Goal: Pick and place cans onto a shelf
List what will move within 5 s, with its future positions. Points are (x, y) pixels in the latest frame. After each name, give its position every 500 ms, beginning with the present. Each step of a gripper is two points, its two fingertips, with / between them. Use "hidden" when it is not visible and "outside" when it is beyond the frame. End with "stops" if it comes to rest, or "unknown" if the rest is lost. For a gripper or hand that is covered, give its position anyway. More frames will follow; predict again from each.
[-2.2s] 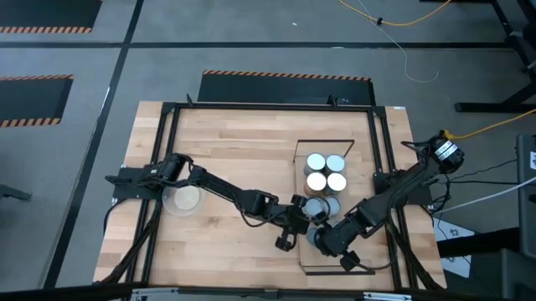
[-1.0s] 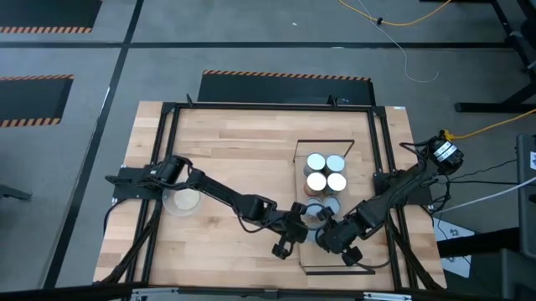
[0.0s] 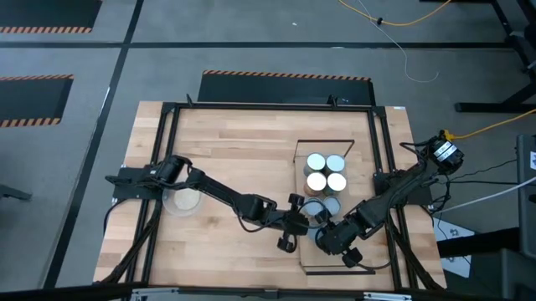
robot's left gripper: (308, 225)/(308, 225) (305, 236)/(305, 236) (305, 238)/(305, 238) (306, 231)/(306, 231) (308, 222)/(308, 222) (306, 235)/(306, 235) (306, 239)/(306, 239) (306, 229)/(306, 229) (272, 191)/(272, 191) (196, 162)/(196, 163) (201, 164)/(201, 164)
robot's right gripper: (327, 247)/(323, 242) (328, 246)/(325, 241) (328, 245)/(325, 240) (328, 249)/(324, 244) (327, 249)/(324, 243) (328, 242)/(325, 237) (327, 242)/(324, 237) (326, 244)/(322, 239) (325, 234)/(321, 227) (361, 207)/(356, 199) (359, 208)/(354, 201)

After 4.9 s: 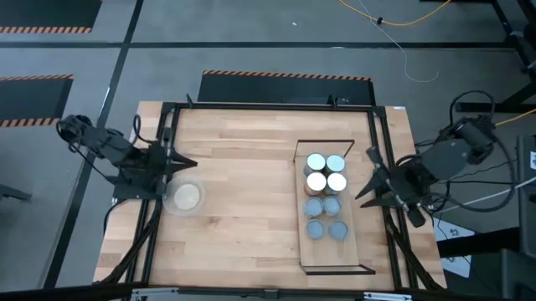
robot's left gripper: (199, 164)/(199, 165) (196, 163)/(196, 163) (201, 163)/(201, 163) (208, 162)/(208, 162) (211, 157)/(212, 157) (212, 153)/(212, 153) (214, 158)/(214, 158) stops
robot's right gripper: (362, 206)/(357, 199) (356, 202)/(352, 195) (360, 194)/(357, 187) (354, 191)/(352, 185) (344, 190)/(342, 184) (334, 171)/(335, 165) (331, 172)/(332, 166) (331, 172)/(332, 166) (331, 172)/(332, 166) (334, 169)/(335, 163) (336, 168)/(337, 162)

